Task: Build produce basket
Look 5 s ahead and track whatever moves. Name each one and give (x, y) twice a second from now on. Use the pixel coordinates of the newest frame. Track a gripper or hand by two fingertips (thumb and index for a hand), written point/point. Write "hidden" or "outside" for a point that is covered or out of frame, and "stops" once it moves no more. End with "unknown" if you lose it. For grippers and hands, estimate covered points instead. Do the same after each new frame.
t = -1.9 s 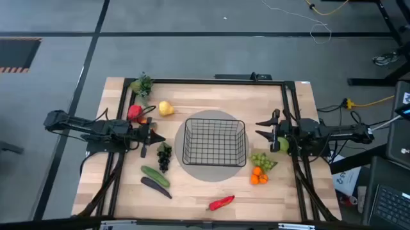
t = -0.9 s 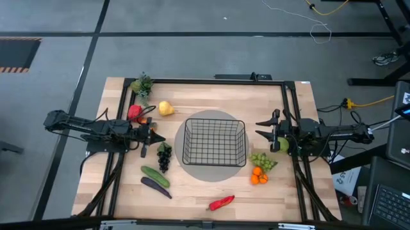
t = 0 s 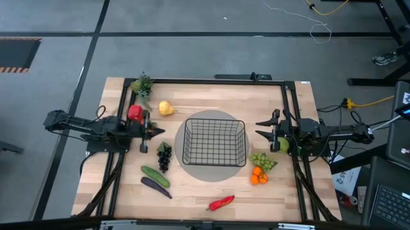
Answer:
robot's left gripper: (164, 130)/(164, 130) (146, 116)/(146, 116) (146, 116)/(146, 116) (146, 114)/(146, 114) (157, 97)/(157, 97) stops
robot's right gripper: (255, 131)/(256, 124) (255, 131)/(256, 124) (262, 113)/(264, 108) (267, 103)/(270, 100) (270, 101)/(273, 98) (278, 129)/(283, 127) (265, 153)/(269, 148) (263, 161)/(267, 157) (264, 176)/(267, 173) (257, 180)/(261, 176) (260, 183)/(263, 181)

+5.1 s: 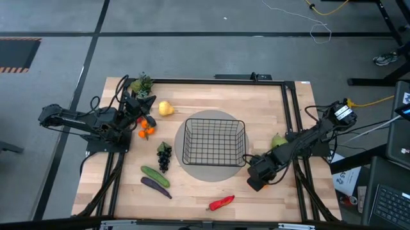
cluster of oranges: (260, 180) hidden hidden (249, 113) (240, 115) (218, 115) (207, 118) (204, 133) (202, 141) stops
robot's right gripper: (262, 184)/(264, 183) (275, 184)/(276, 184) (268, 148)/(269, 148) (254, 113)/(254, 112) (241, 121)/(241, 121) (214, 120)/(214, 120) (213, 117)/(213, 116) (212, 126)/(212, 119) (242, 132)/(244, 128) (271, 128)/(275, 125) (276, 151)/(280, 149)

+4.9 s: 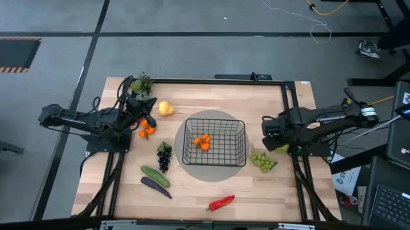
green pear: (280, 144) hidden hidden (273, 119) hidden (272, 118) stops
robot's right gripper: (278, 147)/(283, 145) (278, 155)/(283, 154) (277, 143)/(281, 141) (272, 124)/(277, 123) (258, 115)/(262, 113) (257, 115)/(261, 114) (269, 122)/(274, 121) (272, 121)/(276, 119) (259, 119)/(262, 116) stops

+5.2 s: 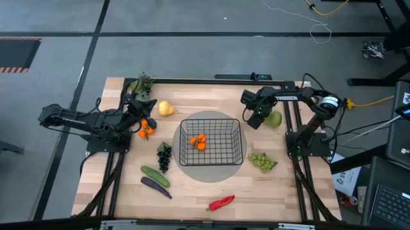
green pear: (272, 119) (272, 119) hidden hidden hidden (216, 133) (216, 135) (217, 138) stops
yellow pear: (166, 109) (166, 109) (166, 109) (166, 109) (166, 109) (166, 109) (166, 109) (166, 109) (166, 109) (166, 109) (204, 106)
robot's left gripper: (157, 99)/(157, 99) (157, 99)/(157, 99) (157, 99)/(157, 99) (157, 99)/(157, 99) (157, 100)/(157, 100) (157, 100)/(157, 100) (157, 100)/(157, 100) (158, 100)/(158, 100) (160, 95)/(160, 95) (156, 100)/(156, 100) (190, 101)/(190, 101)
robot's right gripper: (261, 120)/(263, 117) (261, 121)/(262, 120) (261, 119)/(261, 119) (249, 103)/(249, 103) (215, 109)/(215, 109) (207, 135)/(207, 135) (206, 136)/(206, 135) (215, 138)/(214, 136) (234, 105)/(235, 103) (251, 85)/(253, 84) (251, 85)/(252, 84)

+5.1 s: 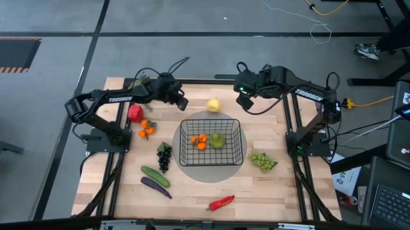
yellow pear: (214, 105) (221, 98) (228, 92) (233, 89) (236, 89) (248, 94) (251, 94) (252, 94) (267, 101) (277, 112) (278, 119)
human hand: outside outside (259, 224)/(266, 220) (254, 219)/(261, 215) (244, 211)/(252, 206) (257, 218)/(266, 215) outside outside outside outside outside
robot's left gripper: (187, 100)/(187, 100) (176, 103)/(176, 103) (167, 103)/(167, 103) (158, 106)/(158, 106) (158, 110)/(158, 110) stops
robot's right gripper: (251, 87)/(252, 85) (253, 84)/(254, 83) (243, 76)/(244, 74) (232, 80)/(232, 79) (227, 86)/(228, 85) (246, 94)/(247, 93) (256, 95)/(256, 95) (241, 86)/(242, 85) (255, 95)/(255, 95) (260, 104)/(260, 104) (266, 113)/(266, 112)

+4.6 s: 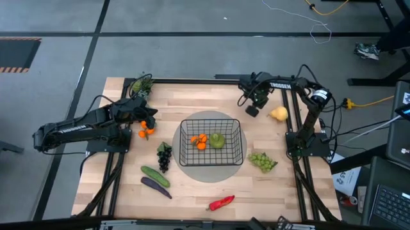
yellow pear: (279, 114) (278, 120) (276, 127) (274, 132) (274, 131) (274, 131) (274, 131) (274, 131) (275, 132) (275, 132) (271, 134)
robot's right gripper: (262, 108)/(262, 107) (265, 114)/(266, 112) (265, 124)/(269, 118) (263, 125)/(268, 120) (258, 128)/(264, 123) (264, 139)/(269, 132) (279, 133)/(285, 127) (275, 133)/(283, 130) (270, 128)/(277, 127) (271, 128)/(279, 127) (257, 129)/(261, 123)

